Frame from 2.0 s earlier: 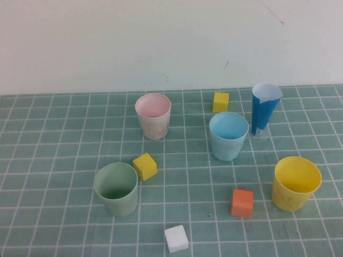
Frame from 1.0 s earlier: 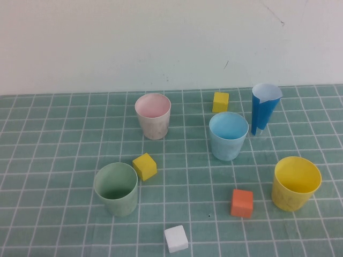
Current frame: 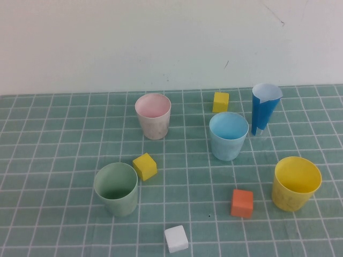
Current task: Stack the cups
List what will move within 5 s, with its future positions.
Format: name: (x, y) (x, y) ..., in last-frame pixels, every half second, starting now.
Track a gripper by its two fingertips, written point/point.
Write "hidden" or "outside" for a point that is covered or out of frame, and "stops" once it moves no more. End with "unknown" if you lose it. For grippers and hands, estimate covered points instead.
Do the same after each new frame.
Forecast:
green cup: (116, 189) (116, 189) (116, 189) (118, 181) (124, 140) (131, 108) (140, 109) (148, 111) (152, 111) stops
robot's left gripper: outside outside (63, 167)/(63, 167) (76, 156)/(100, 161) (109, 182)/(115, 185) (121, 75)/(123, 75) (142, 89)/(143, 89) (134, 77)/(146, 80) (92, 1)/(92, 1) (54, 64)/(54, 64) (27, 113)/(27, 113)
robot's right gripper: outside outside outside outside outside outside outside outside (342, 167)/outside (303, 161)/(315, 142) (298, 159)/(298, 157)

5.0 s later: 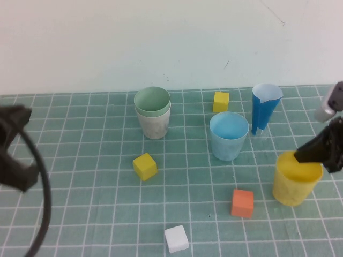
yellow cup: (297, 178) (228, 101) (228, 113) (228, 124) (225, 120) (196, 92) (157, 74) (151, 91) (152, 99) stops
light blue cup: (228, 136) (228, 136) (228, 136) (228, 136) (223, 128) (192, 100) (154, 81) (152, 98) (153, 105) stops
robot's left gripper: (27, 113)/(27, 113) (9, 189)/(9, 189) (4, 184)/(4, 184) (6, 185)/(6, 185) (6, 184)/(6, 184) (6, 184)/(6, 184) (6, 184)/(6, 184) (7, 185)/(7, 185) (6, 186)/(6, 186) outside (3, 217)/(3, 217)
robot's right gripper: (298, 159)/(298, 157) (232, 80)/(233, 78) (228, 100)/(229, 99) (225, 115)/(232, 101) (225, 151)/(228, 140) (169, 94)/(169, 92) (154, 97)/(155, 95) (151, 104)/(153, 97) (154, 64)/(157, 52) outside outside

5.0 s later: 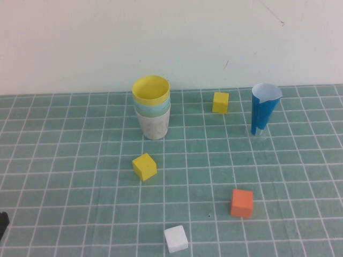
robot's left gripper: (3, 217)/(3, 217) (4, 220)/(4, 220) (12, 230)/(12, 230) outside outside stops

